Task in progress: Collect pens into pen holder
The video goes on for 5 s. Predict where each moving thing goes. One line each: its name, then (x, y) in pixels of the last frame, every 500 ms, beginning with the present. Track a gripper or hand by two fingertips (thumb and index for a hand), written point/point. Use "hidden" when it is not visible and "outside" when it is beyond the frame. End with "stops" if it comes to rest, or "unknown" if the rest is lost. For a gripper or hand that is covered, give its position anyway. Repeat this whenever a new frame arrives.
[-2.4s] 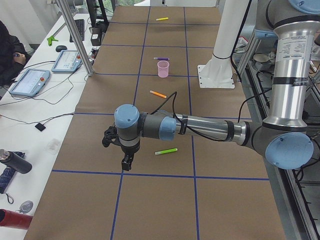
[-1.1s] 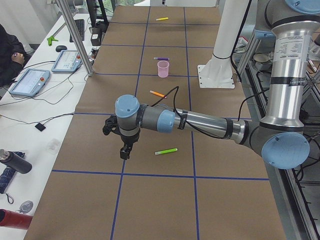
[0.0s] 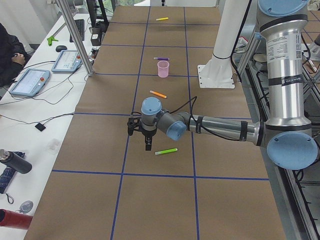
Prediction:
robot's left gripper: (147, 149)/(148, 134) (154, 153)/(153, 140) (158, 156)/(157, 143) (159, 156)/(158, 144) (159, 156)/(158, 147) (159, 156)/(159, 149) stops

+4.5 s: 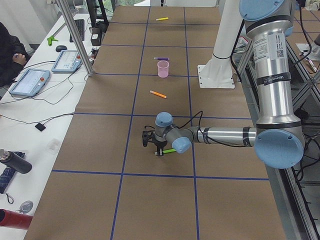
green pen: (166, 151) (166, 151) (166, 151) (166, 151) (162, 146) (157, 139) (143, 124) (129, 105) (125, 91) (123, 76) (123, 76)
robot's left gripper: (159, 156)/(159, 151) (159, 156)/(159, 151) (159, 155)/(159, 151) (159, 155)/(159, 151) (159, 152)/(159, 150) (153, 143)/(153, 140) (133, 125)/(133, 123) (118, 104)/(119, 101) (111, 84)/(112, 81) (115, 75)/(116, 73) (117, 74)/(118, 72)
robot's right gripper: (162, 7)/(162, 4) (162, 7)/(162, 4) (162, 7)/(162, 4) (162, 7)/(162, 4) (162, 7)/(162, 4) (163, 8)/(163, 5) (164, 10)/(164, 7) (162, 13)/(161, 10) (161, 15)/(160, 12) (161, 17)/(159, 14) (160, 19)/(158, 16)

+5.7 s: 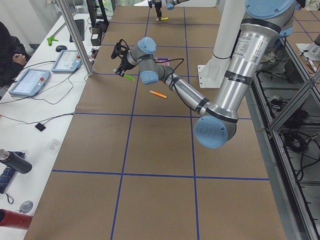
green pen: (124, 76) (124, 76) (124, 76) (125, 74) (128, 69) (136, 61) (145, 56) (147, 55) (150, 55) (153, 57) (155, 60)
robot's left gripper: (117, 74)/(118, 71) (117, 73)/(118, 71) (117, 73)/(118, 71) (117, 73)/(118, 71) (119, 70)/(119, 68) (131, 57)/(131, 55) (141, 52)/(142, 51) (143, 51)/(144, 50) (147, 51)/(148, 49) (148, 55)/(149, 53) (151, 57)/(152, 56)
robot's right gripper: (160, 21)/(158, 18) (160, 21)/(159, 20) (160, 21)/(159, 20) (160, 21)/(159, 20) (159, 21)/(158, 21) (157, 21)/(156, 20) (157, 20)/(156, 20) (156, 20)/(155, 19) (156, 19)/(155, 19) stops

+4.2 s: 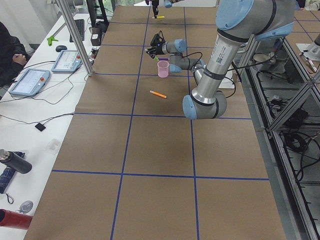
green pen: (151, 55) (154, 58) (156, 61) (159, 63) (161, 66) (162, 68) hidden hidden hidden hidden hidden
yellow pen: (158, 17) (158, 17) (157, 14) (156, 11) (155, 8) (154, 6) hidden hidden hidden hidden hidden
robot's left gripper: (147, 53)/(148, 51) (149, 56)/(150, 54) (152, 59)/(153, 57) (153, 62)/(154, 60) (155, 61)/(157, 58) (154, 62)/(158, 55) (151, 65)/(155, 57) (146, 74)/(151, 64) (143, 80)/(148, 70) (143, 84)/(148, 75) (145, 89)/(150, 81)
robot's right gripper: (156, 19)/(155, 19) (155, 19)/(155, 18) (154, 16)/(154, 16) (153, 13)/(153, 12) (152, 11)/(152, 10) (150, 6)/(150, 6) outside outside outside outside outside

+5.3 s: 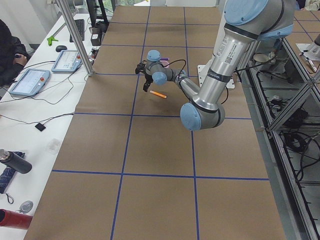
yellow pen: hidden (143, 5) (144, 7) (144, 10) (144, 14) (144, 15) (144, 16) (146, 25) (147, 35) (151, 45) (156, 55)
orange pen: (158, 94) (158, 94) (158, 94) (158, 94) (158, 94) (158, 93) (158, 91) (152, 87) (145, 84) (141, 83) (140, 84)
person's hand: (19, 55)/(15, 58) (20, 55)/(17, 58) (18, 50)/(14, 50) (13, 40)/(9, 37) (8, 30)/(4, 25) (5, 27)/(1, 22) (3, 25)/(0, 22) stops
robot's left gripper: (146, 91)/(151, 83) (148, 94)/(153, 86) (152, 95)/(156, 86) (153, 95)/(157, 88) (154, 95)/(157, 89) (155, 94)/(156, 92) (154, 91)/(155, 90) (147, 85)/(148, 84) (140, 82)/(141, 81) (135, 82)/(136, 81) (135, 84)/(136, 82)
robot's right gripper: outside (140, 1)/(140, 1) (141, 7)/(140, 6) (141, 10)/(140, 10) (141, 13)/(141, 13) (142, 14)/(141, 14) (141, 14)/(140, 14) (141, 19)/(140, 19) (142, 30)/(141, 30) (149, 45)/(148, 45) (154, 53)/(153, 53)

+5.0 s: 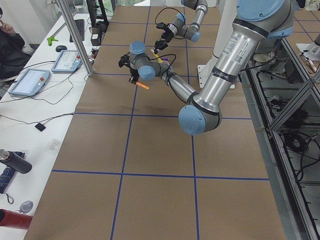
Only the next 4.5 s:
yellow pen: (157, 56) hidden hidden hidden (163, 68) stops
orange pen: (139, 85) (139, 85) (139, 85) (137, 80) (133, 69) (136, 64) (141, 61) (146, 58) (150, 57) (154, 57)
robot's left gripper: (135, 84)/(136, 82) (135, 84)/(136, 83) (135, 84)/(136, 83) (133, 82)/(134, 81) (129, 69)/(130, 67) (124, 59)/(125, 57) (132, 58)/(133, 56) (144, 56)/(145, 54) (152, 52)/(153, 50) (152, 54)/(153, 52)
robot's right gripper: (154, 54)/(153, 53) (156, 59)/(155, 58) (158, 61)/(156, 60) (161, 60)/(155, 57) (155, 52)/(150, 49) (150, 43)/(147, 40) (151, 41)/(149, 37) (151, 41)/(151, 36) (148, 46)/(150, 42) (148, 53)/(150, 48)

